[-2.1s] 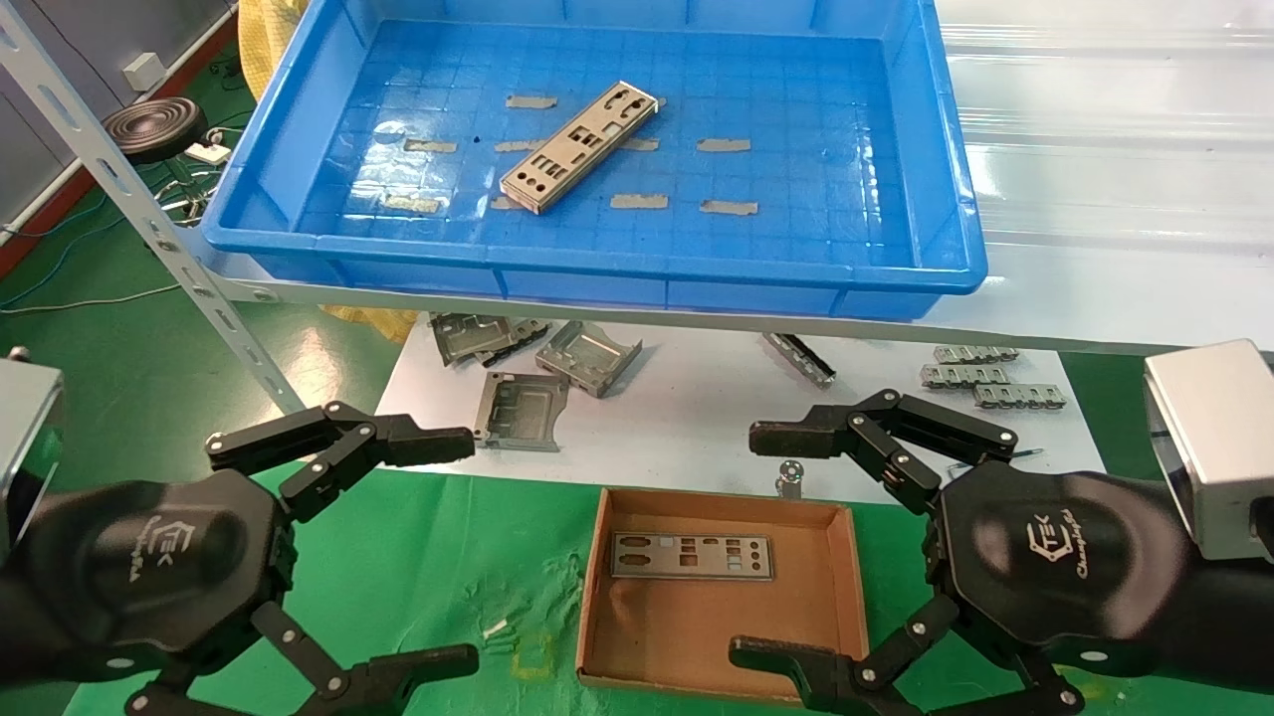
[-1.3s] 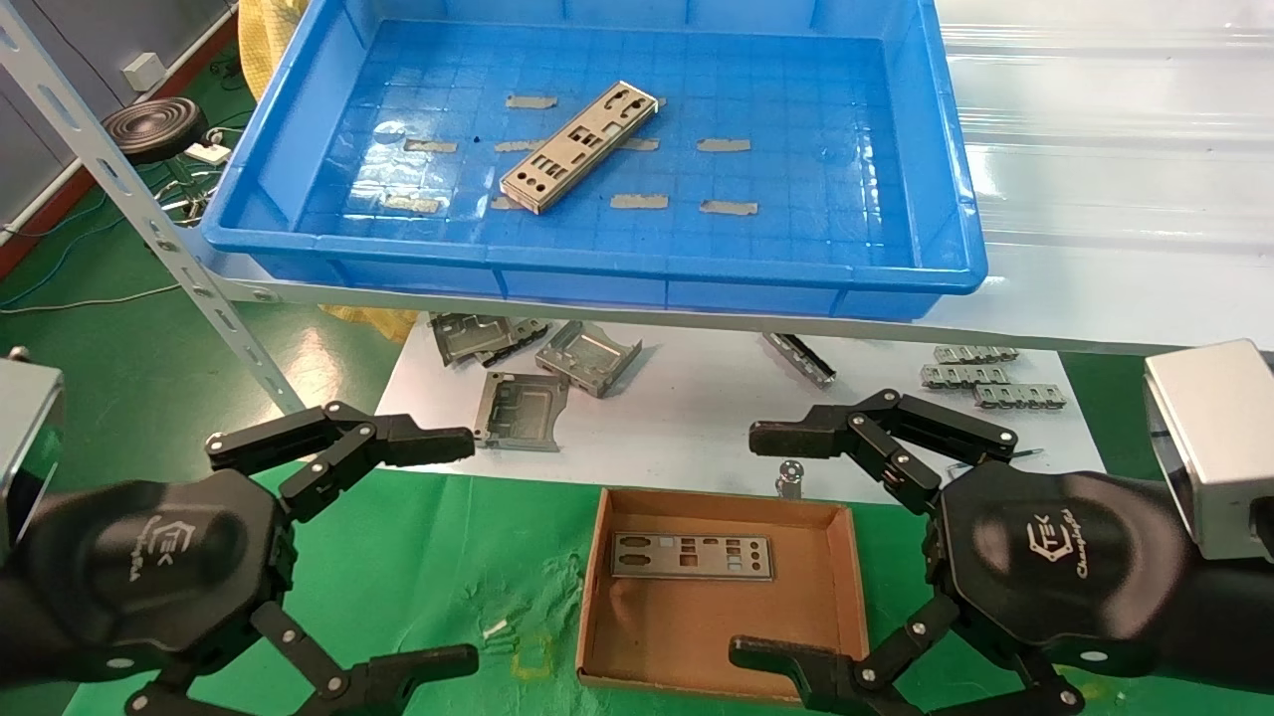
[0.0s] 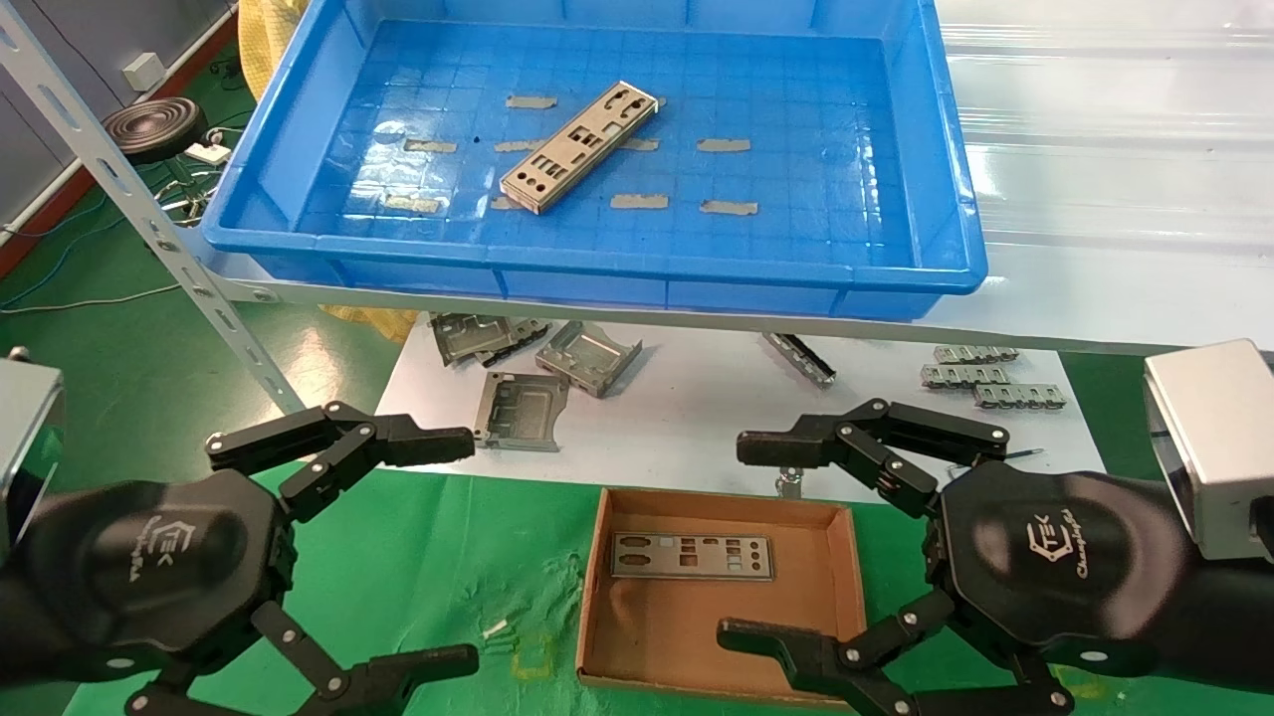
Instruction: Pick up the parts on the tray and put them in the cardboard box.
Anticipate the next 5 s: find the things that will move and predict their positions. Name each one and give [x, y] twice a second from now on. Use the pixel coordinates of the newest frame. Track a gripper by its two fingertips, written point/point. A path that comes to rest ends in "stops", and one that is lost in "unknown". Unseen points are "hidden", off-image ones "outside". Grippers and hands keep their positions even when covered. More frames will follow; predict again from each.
robot's left gripper: [461, 639]/[460, 466] [461, 639]/[460, 466] [461, 639]/[460, 466] [470, 611]/[466, 444] [565, 342]/[534, 231] [637, 178]/[592, 102] [632, 126]/[578, 62] [632, 139]/[576, 83] [625, 146]/[570, 96] [625, 138]/[583, 101] [619, 124]/[593, 102]
robot's right gripper: [736, 648]/[742, 455] [716, 604]/[722, 484] [707, 558]/[709, 521] [707, 545]/[707, 534] [707, 545]/[707, 534] [707, 545]/[707, 534] [707, 547]/[707, 532] [709, 572]/[712, 509] [723, 622]/[729, 472] [740, 654]/[745, 451] [745, 662]/[750, 447]

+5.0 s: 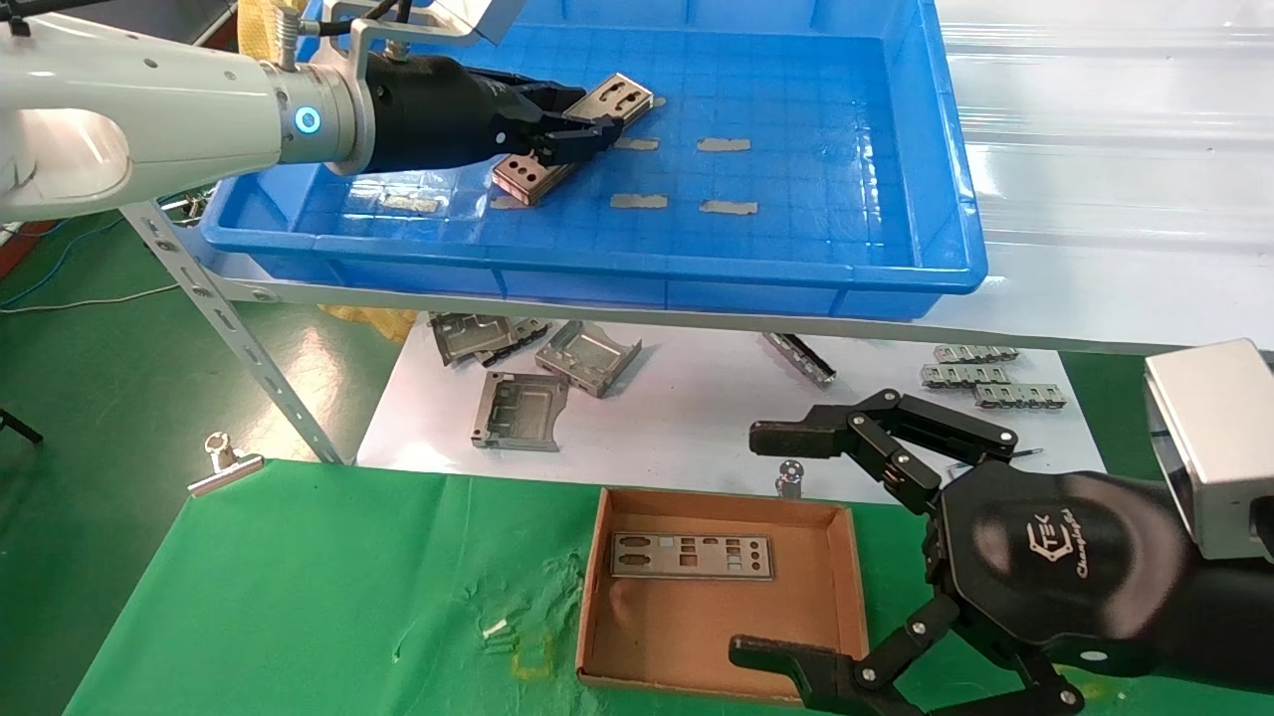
metal I/O shield plate: [573, 137] [575, 141] [575, 143] [575, 143] [575, 122] [589, 94] [627, 165] [655, 387] [682, 531] [715, 545] [709, 551]
robot's left gripper: [619, 124]/[593, 102] [621, 126]/[596, 104] [628, 130]/[593, 98] [627, 132]/[590, 98] [622, 116]/[598, 94] [632, 49]/[609, 27] [686, 166]/[673, 131] [674, 417]/[675, 374] [725, 535]/[724, 496] [748, 566]/[749, 531] [743, 570]/[744, 534]

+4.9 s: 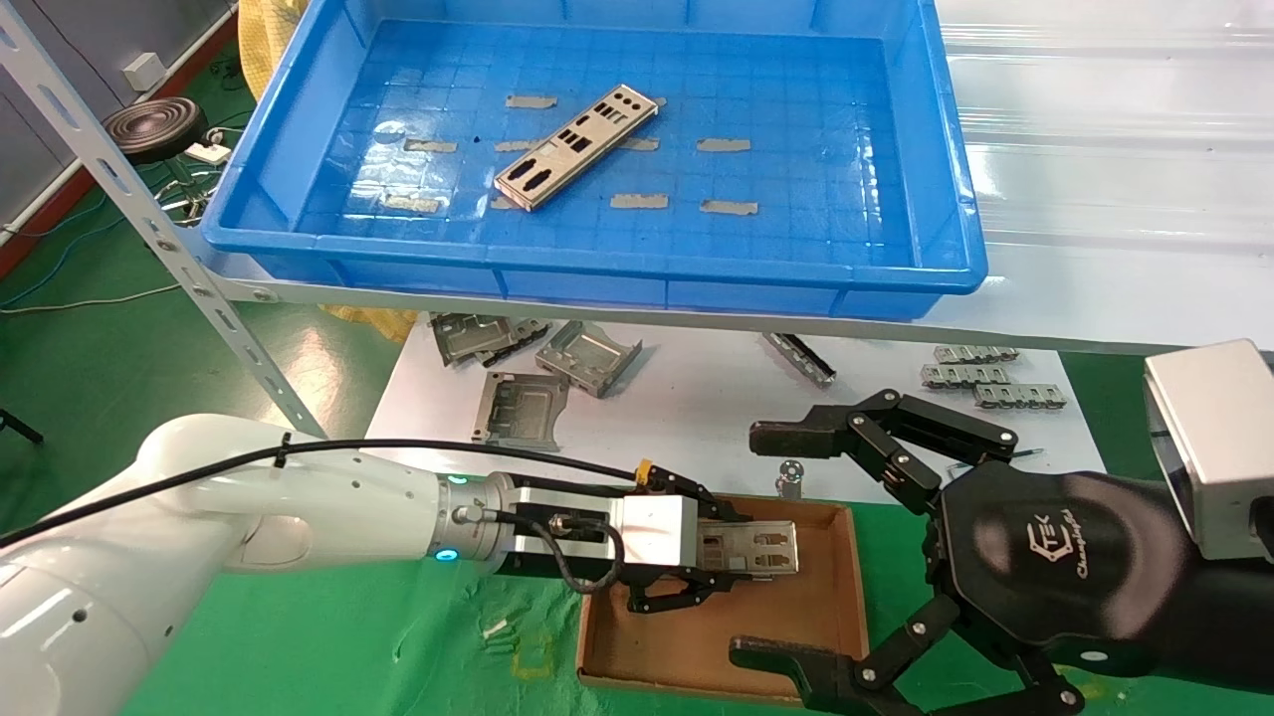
robot's left gripper: [744, 570]/[745, 534] [750, 579]/[750, 525] [771, 583]/[754, 486] [749, 578]/[729, 466] [680, 550]/[659, 435] [600, 543]/[582, 420] [519, 574]/[508, 430] [459, 642]/[459, 468] stops

